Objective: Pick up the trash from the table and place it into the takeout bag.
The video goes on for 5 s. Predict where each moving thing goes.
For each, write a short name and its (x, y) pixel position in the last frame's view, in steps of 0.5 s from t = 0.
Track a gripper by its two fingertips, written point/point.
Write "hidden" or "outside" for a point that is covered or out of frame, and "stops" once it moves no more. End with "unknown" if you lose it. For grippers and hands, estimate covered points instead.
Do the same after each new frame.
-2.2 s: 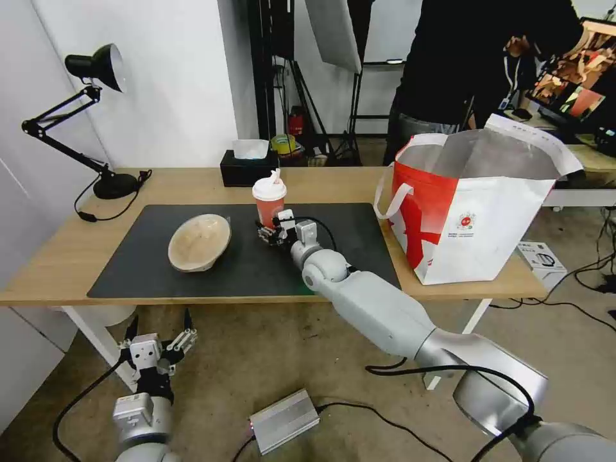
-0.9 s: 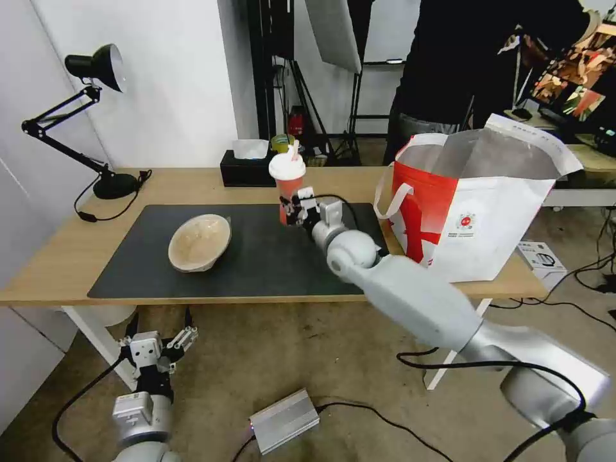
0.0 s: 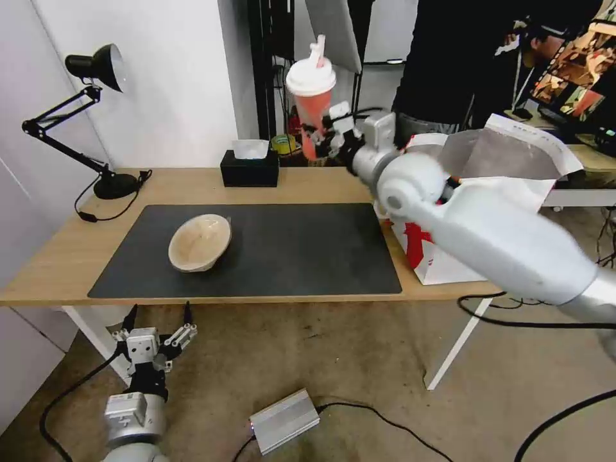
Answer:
red drink cup with white lid: (313, 105) (345, 70) (370, 56) (409, 77) (449, 98) (462, 120) (468, 144) (470, 150) (466, 154) (444, 161) hidden
robot's left gripper: (135, 309)/(189, 304) (142, 309)/(196, 309) (142, 310)/(196, 311) (142, 309)/(196, 310) (144, 310)/(198, 311) (144, 311)/(198, 311) (144, 311)/(199, 312) stops
robot's right gripper: (308, 124)/(305, 125) (337, 96)/(334, 97) (365, 83)/(362, 85) (412, 95)/(409, 98) (446, 120)/(444, 122) (458, 138)/(456, 140) (462, 159)/(460, 161) (467, 167)/(465, 169) (473, 151)/(462, 164) (482, 136)/(458, 169) (493, 134)/(466, 170)

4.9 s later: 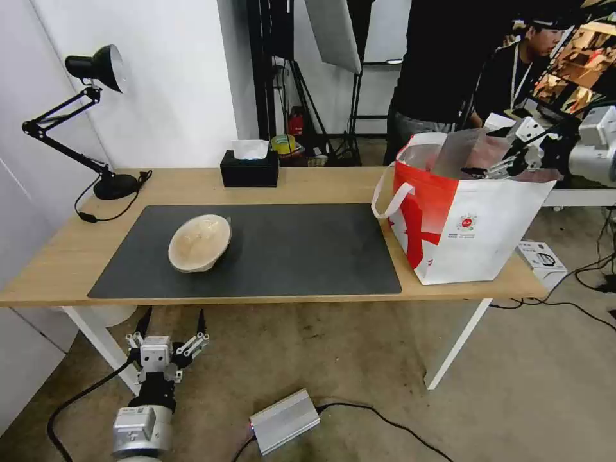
robot's left gripper: (149, 311)/(203, 312) (149, 310)/(203, 310) (148, 308)/(203, 309) (147, 310)/(202, 310) (141, 313)/(196, 312) (137, 317)/(192, 314) (138, 317)/(193, 315) (140, 319)/(194, 317) stops
robot's right gripper: (490, 133)/(464, 169) (502, 122)/(474, 159) (492, 67)/(450, 104) (483, 41)/(430, 72) (506, 86)/(446, 109) (479, 136)/(423, 152) (479, 158)/(421, 167) (495, 188)/(435, 193) (486, 233)/(429, 236) (462, 269)/(410, 273) (455, 285)/(406, 291)

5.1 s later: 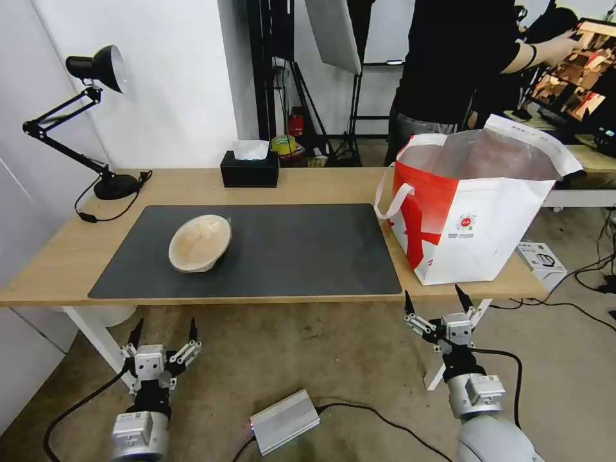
robot's left gripper: (141, 323)/(194, 320) (140, 323)/(194, 321) (139, 322)/(193, 319) (135, 316)/(191, 314) (123, 295)/(183, 299) (146, 270)/(200, 287) (161, 258)/(207, 280) (160, 253)/(203, 276) (166, 247)/(207, 271) (171, 245)/(210, 270) (170, 241)/(209, 266)
robot's right gripper: (456, 287)/(407, 292) (459, 299)/(411, 301) (457, 304)/(410, 304) (458, 304)/(410, 304) (459, 301)/(410, 302) (456, 298)/(408, 301) (455, 298)/(407, 302) (451, 297)/(403, 301) (450, 297)/(402, 301) (450, 300)/(402, 304) (449, 302)/(402, 306)

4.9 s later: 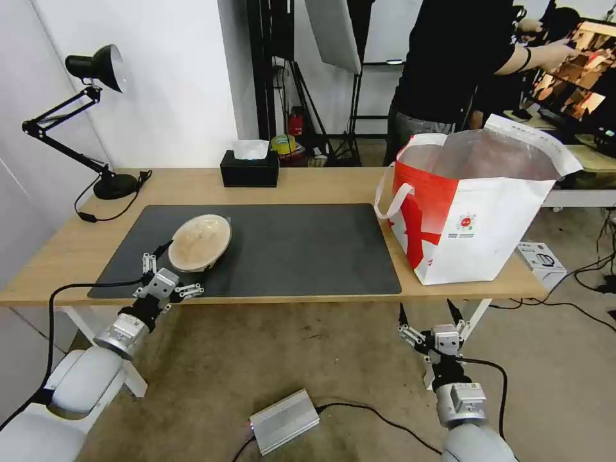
beige paper bowl: (199, 244) (199, 244) (199, 244) (199, 244) (199, 244) (199, 244) (200, 242) (200, 242) (197, 239) (199, 223) (200, 208)
robot's left gripper: (170, 242)/(209, 267) (172, 241)/(210, 267) (181, 245)/(217, 273) (183, 249)/(215, 276) (181, 250)/(212, 277) (179, 250)/(209, 276) (176, 243)/(207, 270) (178, 242)/(208, 268) (185, 244)/(204, 260) (195, 253)/(197, 255) (198, 245)/(199, 245)

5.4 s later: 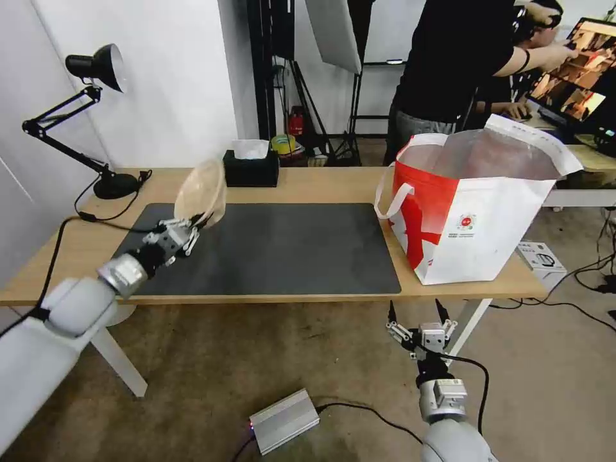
beige paper bowl: (201, 195) (252, 153) (297, 129) (328, 120) (355, 113) (389, 117) (419, 110) (440, 108) (451, 121) (462, 132) (463, 138)
robot's left gripper: (212, 209)/(213, 209) (256, 171)/(256, 172) (304, 149)/(304, 150) (322, 130)/(322, 131) (351, 138)/(351, 138) (379, 146)/(379, 146) (409, 136)/(409, 136) (426, 136)/(426, 136) (435, 150)/(435, 150) (446, 159)/(446, 160) (448, 166)/(448, 166)
robot's right gripper: (437, 302)/(392, 303) (435, 299)/(389, 301) (434, 300)/(388, 301) (436, 301)/(391, 301) (439, 301)/(394, 301) (440, 304)/(395, 304) (445, 308)/(399, 308) stops

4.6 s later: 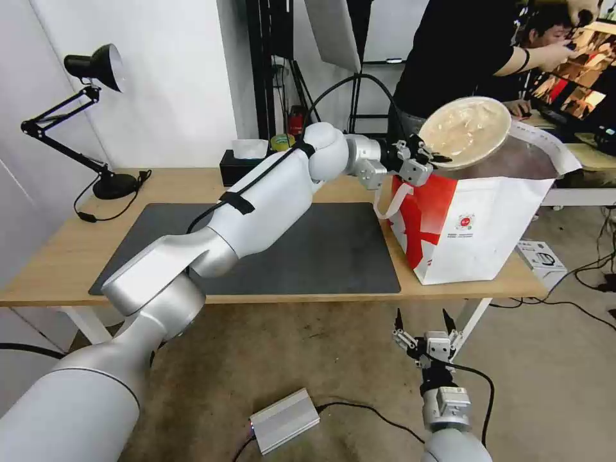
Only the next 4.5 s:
robot's left gripper: (448, 161)/(448, 161) (448, 167)/(447, 167) (446, 169)/(446, 170) (456, 158)/(447, 173) (463, 140)/(441, 180) (470, 118)/(448, 167) (438, 7)/(435, 74) outside (111, 67)/(171, 107) (112, 205)/(169, 219)

